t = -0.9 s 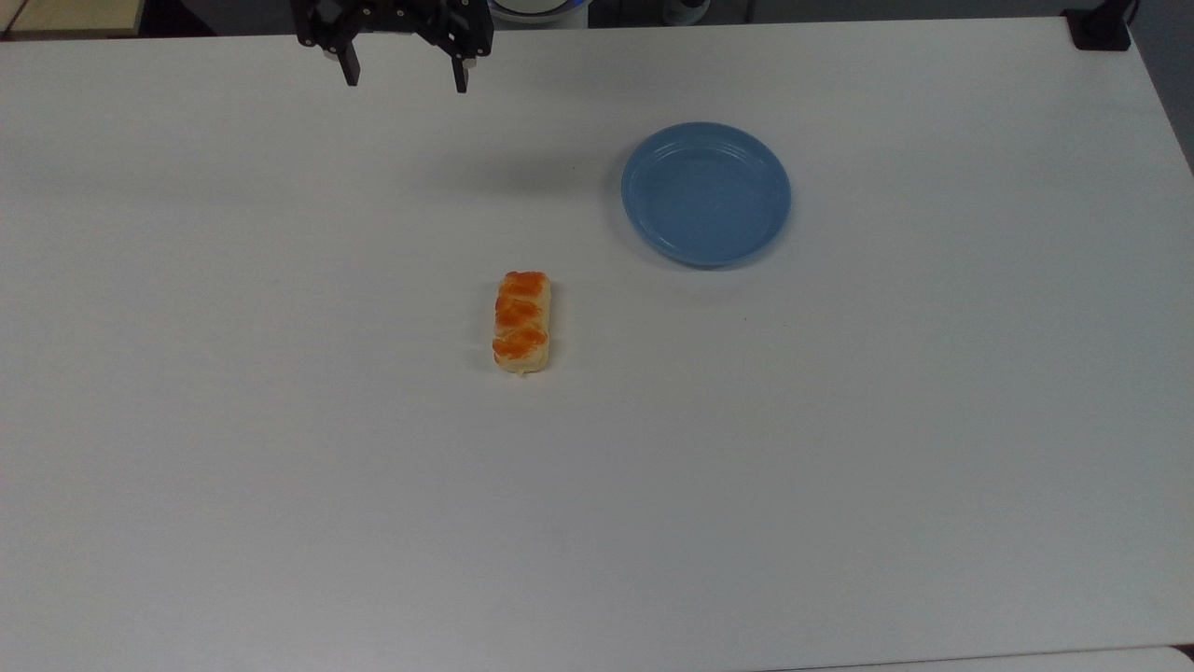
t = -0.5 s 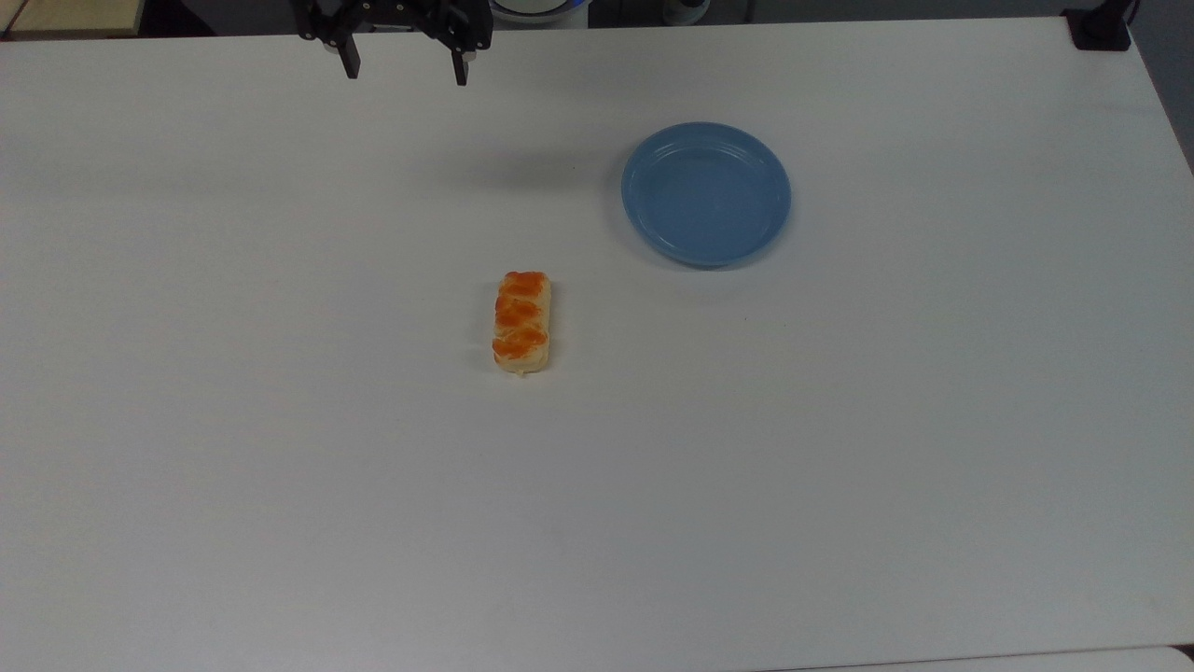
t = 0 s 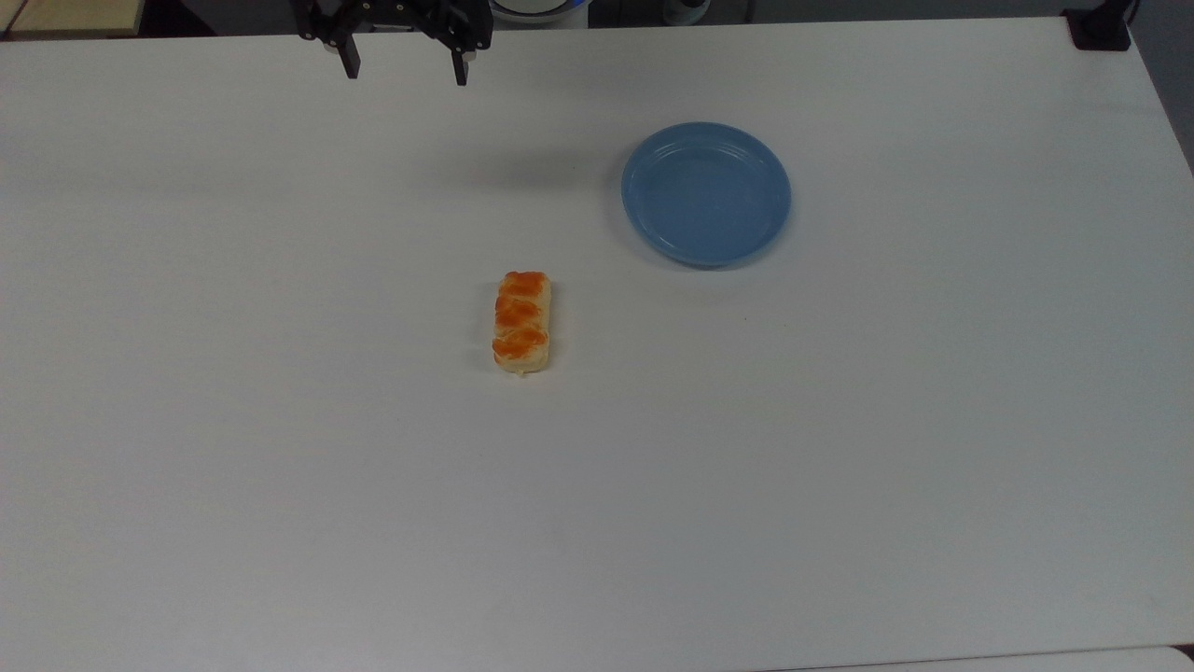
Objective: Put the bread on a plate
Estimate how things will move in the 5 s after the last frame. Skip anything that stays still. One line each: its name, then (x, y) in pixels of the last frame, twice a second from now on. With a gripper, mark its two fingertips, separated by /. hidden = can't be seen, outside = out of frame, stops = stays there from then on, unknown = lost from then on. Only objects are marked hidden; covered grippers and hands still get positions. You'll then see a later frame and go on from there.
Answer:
golden bread loaf: (522, 323) (522, 323) (522, 323) (522, 323) (523, 323) (530, 316) (574, 252) (643, 210) (689, 187) (698, 177) (698, 175)
gripper: (358, 73)/(457, 79) (372, 90)/(469, 94) (406, 210)/(494, 212) (479, 303)/(560, 310) (492, 320)/(564, 327) (505, 317)/(544, 321) (549, 251)/(590, 253) (619, 201)/(659, 198) (673, 164)/(719, 158) (661, 159)/(735, 157) (596, 147)/(680, 147)

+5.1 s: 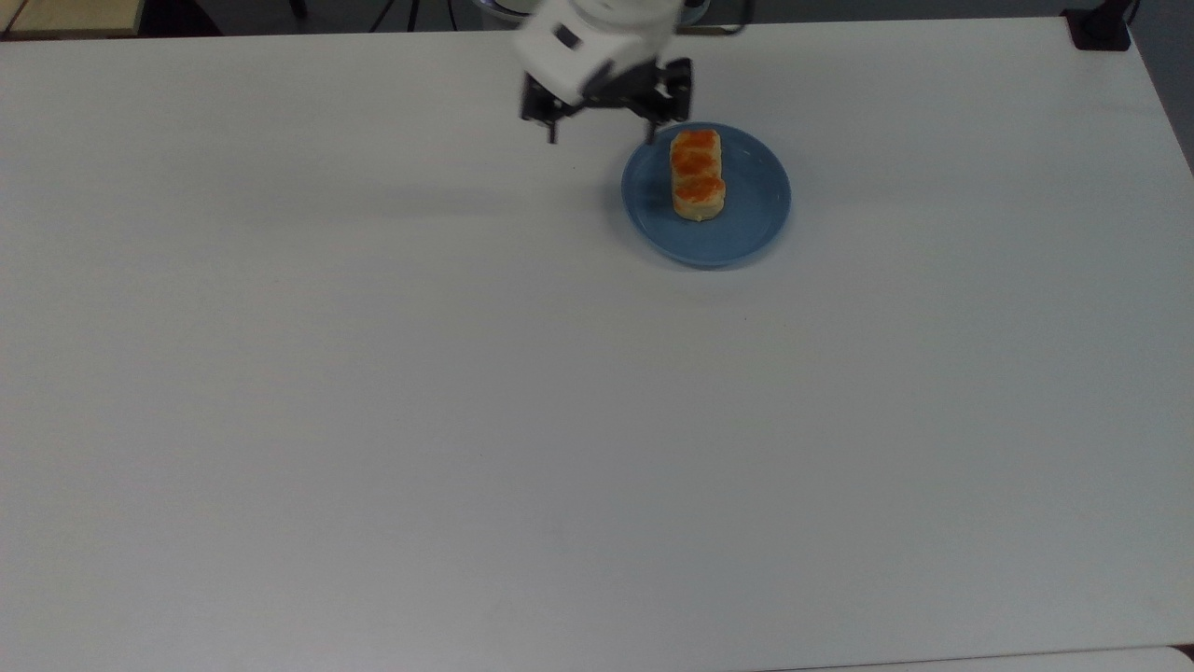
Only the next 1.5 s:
gripper: (558, 136)/(647, 137) (424, 96)/(522, 100) (396, 94)/(494, 101) (394, 92)/(494, 99)

